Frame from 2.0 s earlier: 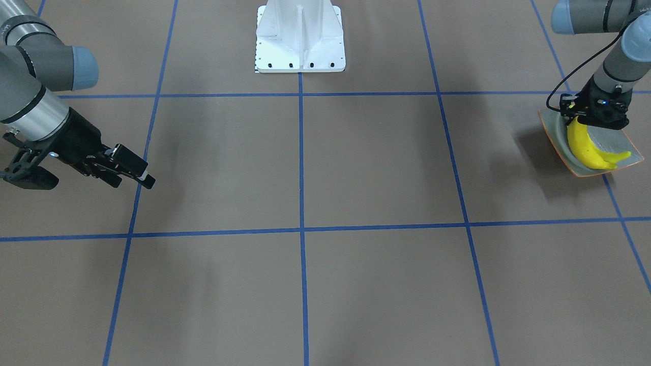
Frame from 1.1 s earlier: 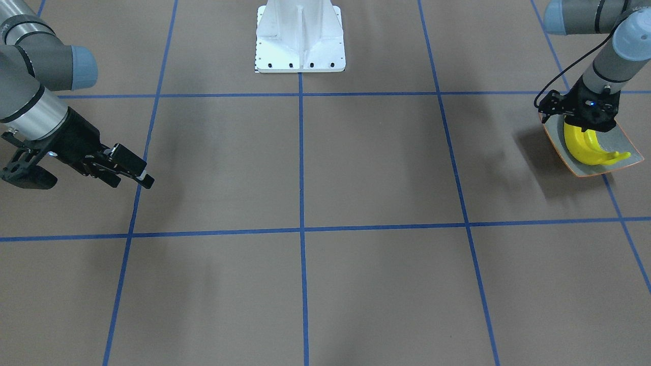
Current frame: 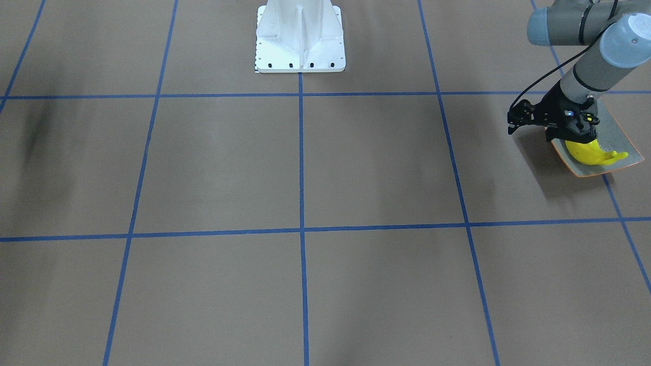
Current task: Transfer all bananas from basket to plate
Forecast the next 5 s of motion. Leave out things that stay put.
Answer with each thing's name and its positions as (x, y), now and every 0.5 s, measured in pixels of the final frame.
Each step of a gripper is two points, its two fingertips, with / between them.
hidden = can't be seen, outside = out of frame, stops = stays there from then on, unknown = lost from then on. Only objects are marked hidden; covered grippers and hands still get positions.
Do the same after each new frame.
robot's left gripper: (546, 139)/(510, 132) (544, 140)/(509, 133) (543, 140)/(508, 134) (542, 140)/(507, 134) (543, 140)/(507, 134) (543, 140)/(508, 134) (542, 140)/(507, 134) (540, 141)/(505, 135) (537, 143)/(502, 137) (519, 154)/(483, 146) (476, 164)/(439, 157)
robot's right gripper: outside outside outside outside outside outside outside outside outside outside (8, 204)/outside

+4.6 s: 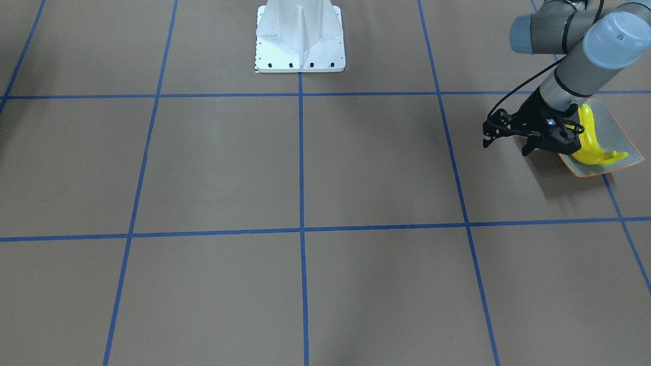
yellow banana: hidden hidden (155, 209) (200, 185) (237, 164) (245, 158) (252, 153) (264, 150) (280, 151) (296, 151) (397, 156)
robot's left gripper: (510, 158)/(474, 150) (456, 165)/(420, 158) (369, 162)/(334, 152) (308, 151)/(268, 138) (288, 154)/(247, 140) (280, 156)/(239, 144) (273, 153)/(234, 142) (259, 150)/(239, 145) (257, 147)/(239, 143) (292, 154)/(275, 151) (407, 165)/(392, 163)
robot's right gripper: outside (48, 208)/(34, 215) (171, 184)/(157, 190) (228, 155)/(215, 161) (253, 128)/(240, 137) (261, 119)/(248, 128) (264, 118)/(251, 128) (264, 117)/(251, 127) (261, 109)/(242, 124) (213, 106)/(186, 128) (175, 131)/(147, 148)

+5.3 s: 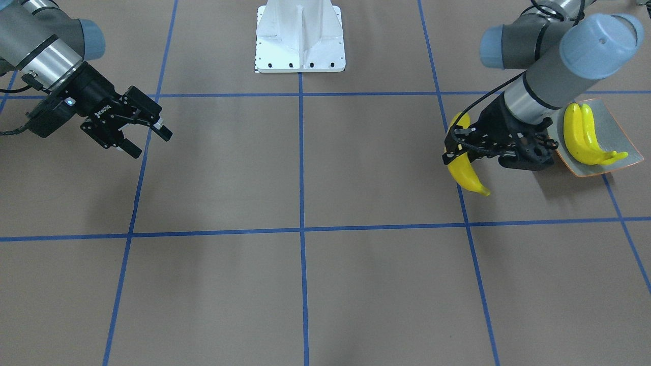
yellow banana: (463, 159) (529, 147) (595, 135) (629, 130) (636, 132) (643, 139) (639, 140) (631, 140) (622, 138) (614, 135) (606, 132)
robot's left gripper: (463, 162)/(446, 161) (553, 145)/(533, 144) (612, 126)/(591, 126) (638, 122)/(617, 123) (645, 128)/(624, 130) outside/(632, 138) (643, 136)/(623, 137) (633, 133)/(614, 135) (627, 132)/(607, 134) (636, 131)/(594, 136) (606, 131)/(565, 132)
robot's right gripper: (169, 140)/(141, 156) (164, 154)/(135, 167) (162, 160)/(134, 172) (162, 161)/(133, 173) (162, 161)/(133, 173) (163, 162)/(134, 174) (163, 162)/(134, 174) (163, 162)/(133, 174) (163, 162)/(134, 174) (163, 161)/(133, 173) (157, 161)/(128, 173)

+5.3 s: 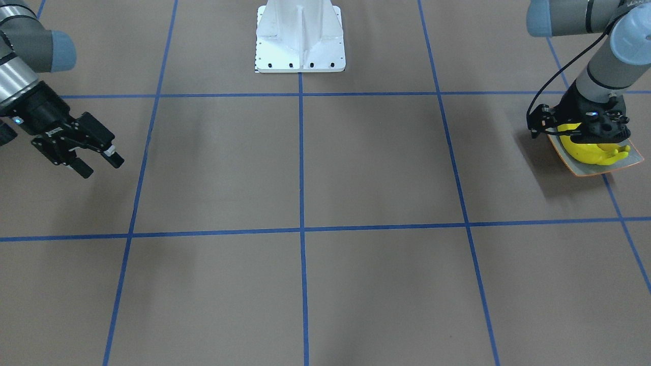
robot's left gripper: (576, 135)/(535, 135) (540, 137)/(500, 137) stops
robot's right gripper: (119, 166)/(91, 176) outside outside outside outside outside outside outside outside outside outside

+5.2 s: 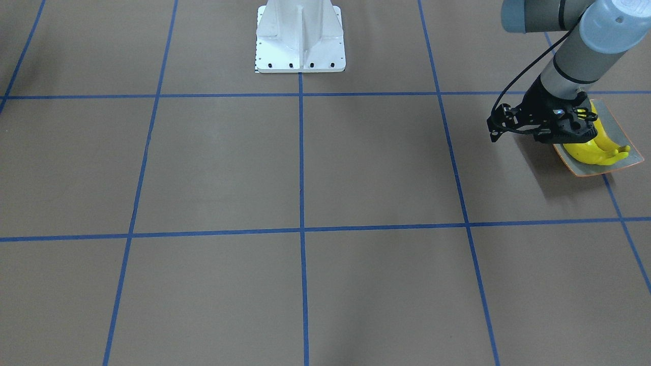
curved yellow banana: hidden hidden hidden (137, 204) (186, 190) (234, 175) (271, 163) (275, 158) (280, 154) (283, 150) (284, 150)
robot's left gripper: (534, 138)/(494, 138) (506, 150)/(466, 148) (460, 168)/(423, 161) (421, 173)/(384, 164) (383, 163)/(348, 147) (337, 141)/(303, 116) (318, 133)/(284, 106) (309, 134)/(276, 108) (303, 137)/(270, 110) (300, 138)/(269, 114) (289, 133)/(273, 121)
robot's right gripper: outside outside (31, 206)/(17, 211) (145, 189)/(131, 194) (210, 165)/(195, 171) (261, 154)/(245, 160) (276, 148)/(261, 154) (283, 144)/(267, 150) (285, 140)/(270, 147) (287, 133)/(272, 140) (288, 132)/(272, 140)

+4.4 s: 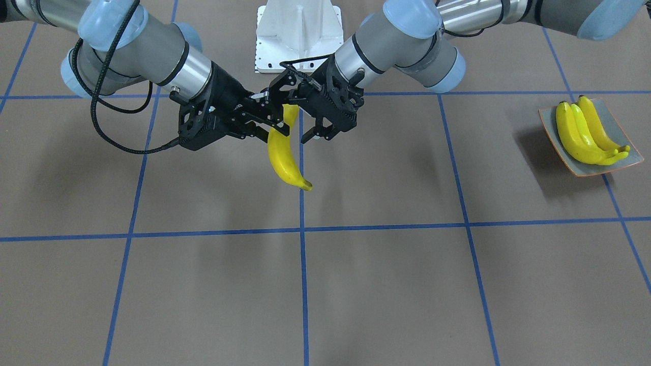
curved yellow banana: (283, 150) (284, 150) (285, 150) (312, 152) (411, 156) (475, 158) (526, 154) (574, 148) (579, 147) (585, 145) (594, 141)
robot's left gripper: (301, 139)/(269, 113) (293, 135)/(271, 118) (289, 133)/(275, 122) (330, 143)/(315, 135) (414, 139)/(397, 135) (489, 134)/(470, 134) (544, 126)/(526, 128) (563, 121)/(545, 124) (576, 120)/(558, 121) (585, 119)/(567, 121) (586, 120)/(569, 122)
robot's right gripper: (287, 134)/(271, 141) (288, 132)/(272, 140) (288, 128)/(266, 140) (257, 127)/(225, 143) (217, 148)/(188, 160) (208, 155)/(179, 166) stops

